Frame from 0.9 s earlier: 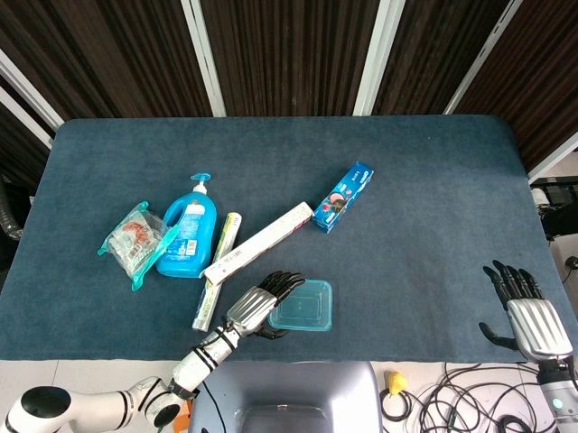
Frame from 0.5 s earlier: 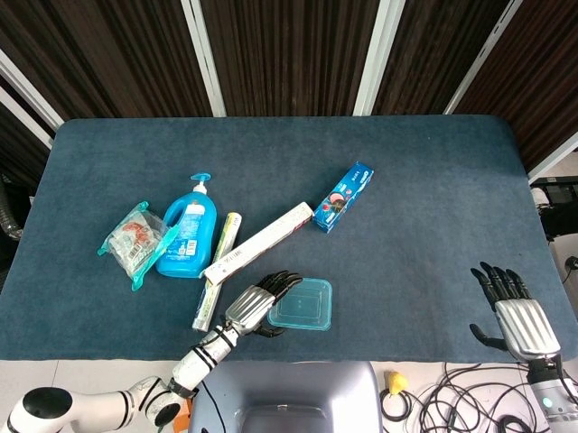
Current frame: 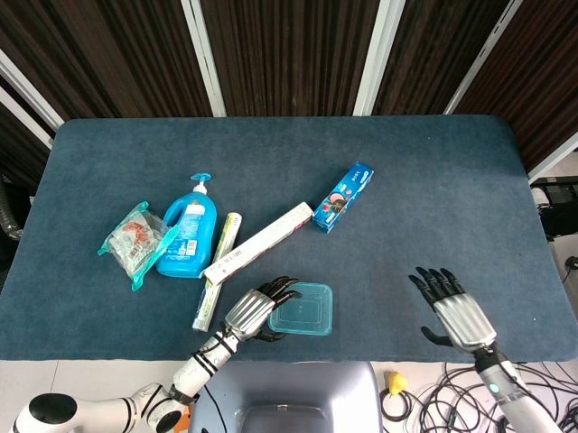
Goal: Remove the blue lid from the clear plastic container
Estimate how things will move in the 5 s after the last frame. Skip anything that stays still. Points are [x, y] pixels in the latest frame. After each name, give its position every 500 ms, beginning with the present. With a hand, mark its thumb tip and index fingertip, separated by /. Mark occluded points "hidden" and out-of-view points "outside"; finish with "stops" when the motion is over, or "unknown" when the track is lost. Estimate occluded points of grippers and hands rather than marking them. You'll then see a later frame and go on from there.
left robot hand: [284, 335]/[301, 295] [287, 334]/[302, 295] [287, 334]/[302, 295] [286, 334]/[301, 295] [287, 332]/[301, 294] [286, 333]/[300, 295] [284, 331]/[297, 294] [283, 336]/[299, 300] [282, 335]/[299, 290] [282, 326]/[292, 284] [267, 305]/[273, 256]
right robot hand: [422, 327]/[409, 276] [343, 328]/[331, 306] [324, 337]/[316, 320] [321, 337]/[314, 320] [322, 335]/[316, 318] [321, 332]/[316, 315] [318, 328]/[312, 309] [321, 330]/[311, 308] [322, 333]/[309, 315] [322, 333]/[310, 316] [322, 329]/[315, 317]

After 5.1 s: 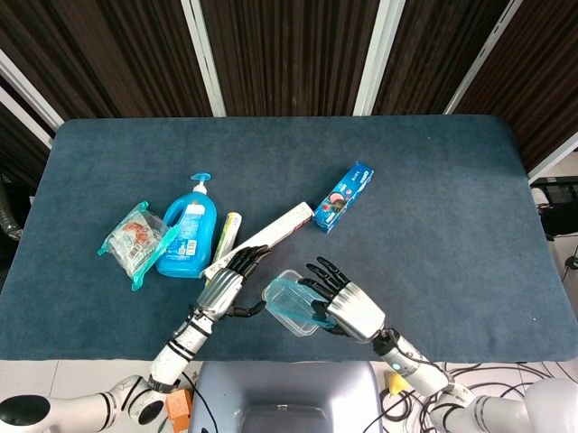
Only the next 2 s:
blue plastic lid: [300, 302] [357, 273] [394, 266] [388, 272] [387, 272]
left robot hand: [265, 302]/[270, 252] [221, 290]/[227, 241] [184, 297]/[189, 248] [170, 306]/[176, 256] [119, 320]/[122, 271]
right robot hand: [322, 328]/[315, 317] [377, 301]/[375, 288] [408, 292]/[405, 276] [384, 315]/[374, 264] [449, 333]/[452, 272]

